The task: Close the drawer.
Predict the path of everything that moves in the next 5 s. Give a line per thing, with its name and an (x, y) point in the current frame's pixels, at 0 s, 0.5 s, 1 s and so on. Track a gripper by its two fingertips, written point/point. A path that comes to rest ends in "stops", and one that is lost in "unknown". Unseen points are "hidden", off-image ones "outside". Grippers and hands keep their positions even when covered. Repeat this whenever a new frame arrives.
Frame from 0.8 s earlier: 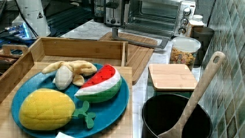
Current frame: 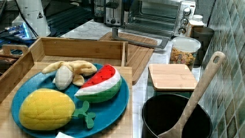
black robot gripper: outside outside (117, 27)/(119, 26) (112, 29)/(113, 27) (106, 33)/(107, 31) (102, 37)/(103, 36) (103, 40)/(104, 39) (101, 42)/(102, 40) (99, 42)/(100, 41) (97, 43)/(98, 41) (95, 46)/(96, 44)

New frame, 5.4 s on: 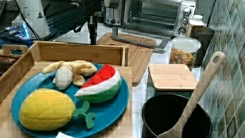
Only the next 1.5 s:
black robot gripper: (93, 48)/(94, 47) (86, 60)/(87, 58) (82, 67)/(83, 65) (82, 67)/(83, 65)

